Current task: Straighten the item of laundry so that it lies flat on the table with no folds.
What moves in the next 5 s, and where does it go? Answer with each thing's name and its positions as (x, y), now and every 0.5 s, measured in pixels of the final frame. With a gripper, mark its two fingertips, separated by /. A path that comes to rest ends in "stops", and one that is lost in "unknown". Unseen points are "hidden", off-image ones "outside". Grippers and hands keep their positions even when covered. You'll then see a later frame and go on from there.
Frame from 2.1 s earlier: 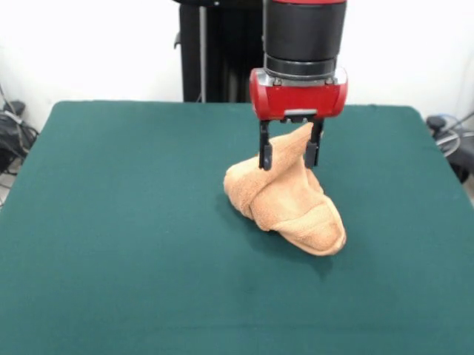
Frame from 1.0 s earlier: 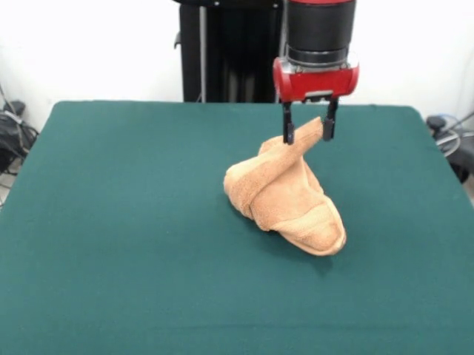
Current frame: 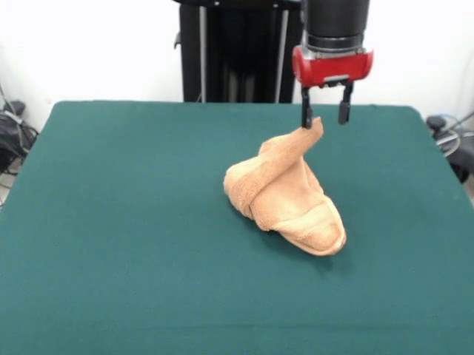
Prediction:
gripper: (342, 122)/(316, 126) (343, 115)/(318, 120) (357, 120)/(333, 125) (355, 124)/(332, 129) (357, 123)/(333, 128) (349, 116)/(324, 121) (349, 120)/(324, 124) (344, 136)/(317, 139) (331, 148)/(305, 151) (319, 162)/(292, 164) (300, 174)/(274, 176)

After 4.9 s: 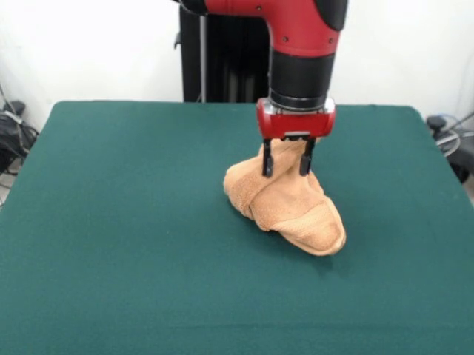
gripper: (303, 172)/(277, 174) (306, 173)/(280, 175) (310, 167)/(284, 169) (310, 180)/(282, 182) (308, 188)/(280, 190) (311, 159)/(282, 161) (306, 131)/(276, 132) (304, 121)/(276, 122) (307, 113)/(280, 114) (314, 116)/(287, 118) (320, 129)/(295, 132)

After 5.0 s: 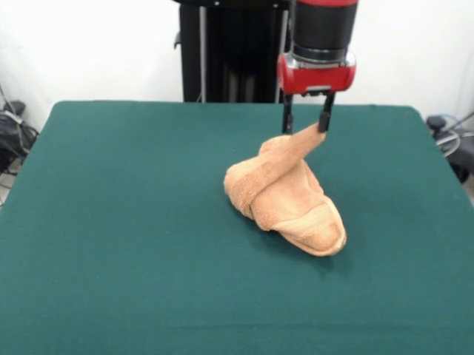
orange towel: (287, 194) (287, 195) (287, 196) (287, 196) (287, 196) (287, 196) (287, 197) (289, 200) stops
gripper: (320, 129)/(295, 132) (320, 143)/(295, 146) (305, 153)/(305, 153) (307, 155)/(307, 155) (309, 154)/(305, 155) (318, 154)/(294, 156) (319, 157)/(295, 160) (321, 171)/(298, 174) (312, 177)/(299, 179) (304, 181)/(304, 181) (304, 181)/(304, 181)

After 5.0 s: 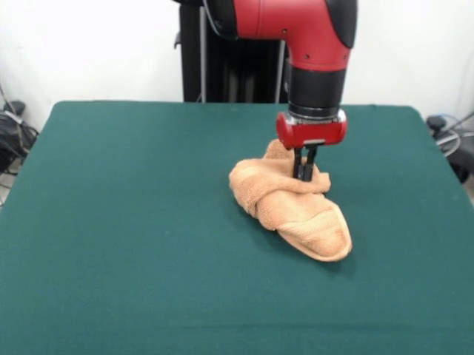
gripper: (304, 181)/(304, 181) (303, 186)/(303, 186) (306, 187)/(303, 187) (306, 186)/(304, 186) (309, 162)/(301, 163) (318, 155)/(294, 156) (316, 164)/(291, 166) (307, 176)/(282, 178) (316, 173)/(291, 173) (326, 161)/(300, 159) (319, 162)/(292, 159)

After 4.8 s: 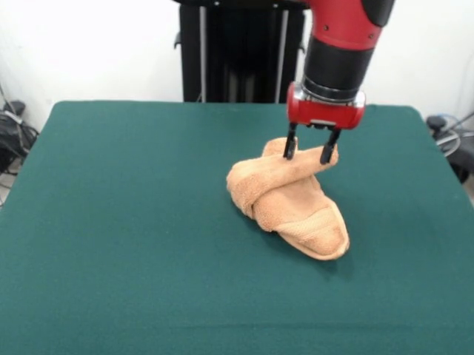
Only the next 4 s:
orange towel: (290, 198) (290, 198) (290, 198) (290, 198) (283, 198) (281, 201) (279, 203) (277, 204) (274, 204)
gripper: (321, 162)/(295, 159) (317, 162)/(290, 158) (313, 157)/(287, 152) (303, 160)/(277, 154) (260, 187)/(234, 179) (247, 203)/(221, 195) (268, 205)/(242, 198) (264, 207)/(237, 199) (249, 209)/(239, 206)

